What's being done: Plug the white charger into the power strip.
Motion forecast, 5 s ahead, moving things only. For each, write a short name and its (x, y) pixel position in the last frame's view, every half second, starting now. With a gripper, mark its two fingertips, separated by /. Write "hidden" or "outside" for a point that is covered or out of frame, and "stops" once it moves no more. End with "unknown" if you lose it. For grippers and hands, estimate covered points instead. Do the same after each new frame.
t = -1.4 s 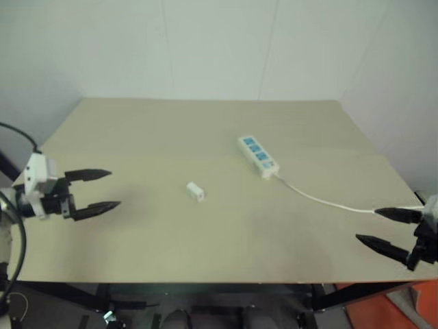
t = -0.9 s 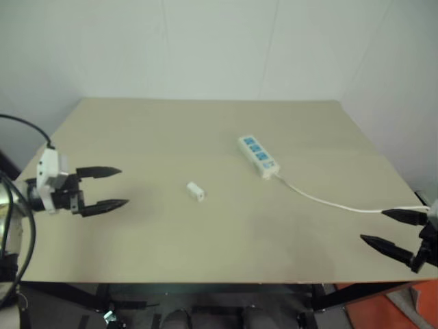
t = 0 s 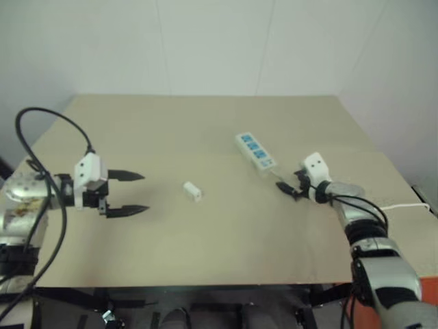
white power strip with blue sockets: (257, 156) (260, 166) (263, 177) (264, 182) (264, 182) (263, 182) (259, 182) (257, 183) (277, 213) (254, 221) (231, 229)
left gripper: (146, 178)/(150, 207) (150, 178)/(153, 207) (154, 178)/(156, 208) (156, 180)/(157, 210) (157, 181)/(158, 211) (157, 182)/(159, 211) (157, 180)/(160, 209) (157, 180)/(160, 210) (179, 141)/(176, 172) (192, 157)/(183, 181) (204, 173)/(191, 190)
right gripper: (294, 173)/(275, 183) (294, 187)/(279, 196) (295, 201)/(283, 209) (295, 201)/(278, 210) (288, 195)/(269, 202) (281, 191)/(258, 195) (277, 192)/(254, 197) (276, 191)/(255, 197) (306, 216)/(287, 234) (282, 217)/(270, 238) (257, 218)/(252, 242)

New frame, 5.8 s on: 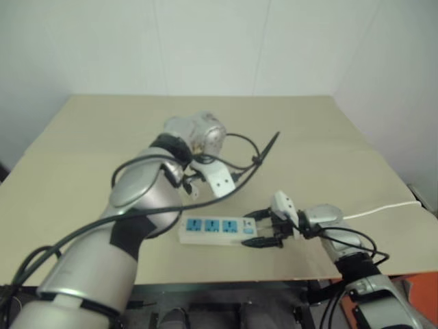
white power strip with blue sockets: (218, 230) (218, 229) (218, 228) (218, 228) (218, 225) (217, 219) stops
white charger: (192, 191) (192, 191) (192, 191) (193, 191) (203, 183) (225, 162) (228, 173) (228, 190) (227, 205) (228, 208) (228, 210)
left gripper: (205, 182)/(190, 195) (202, 186)/(186, 200) (200, 189)/(184, 202) (200, 191)/(187, 201) (210, 181)/(203, 189) (233, 154)/(231, 165) (234, 162)/(235, 172) (233, 178)/(234, 189) (233, 194)/(233, 204) (234, 197)/(235, 207) (234, 200)/(235, 211)
right gripper: (243, 216)/(241, 243) (243, 215)/(240, 241) (243, 215)/(240, 241) (243, 215)/(240, 241) (243, 212)/(240, 238) (241, 206)/(238, 232) stops

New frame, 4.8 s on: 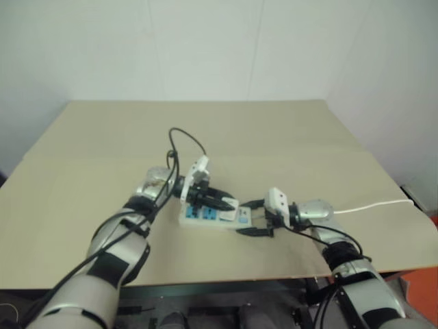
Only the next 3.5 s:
white power strip with blue sockets: (216, 217) (216, 218) (216, 219) (216, 221) (217, 221) (218, 220) (224, 218) (226, 218)
white charger: (229, 209) (227, 212) (227, 215) (228, 217) (229, 217) (230, 215) (237, 214) (238, 213)
left gripper: (235, 199)/(235, 209) (233, 202)/(233, 213) (233, 205)/(234, 217) (234, 208)/(234, 219) (226, 205)/(227, 220) (207, 198)/(207, 220) (161, 203)/(160, 229) (145, 202)/(145, 228)
right gripper: (240, 205)/(235, 231) (240, 206)/(235, 232) (240, 208)/(236, 234) (240, 210)/(236, 235) (241, 211)/(237, 236) (243, 209)/(238, 236) (282, 212)/(281, 241) (320, 212)/(318, 245)

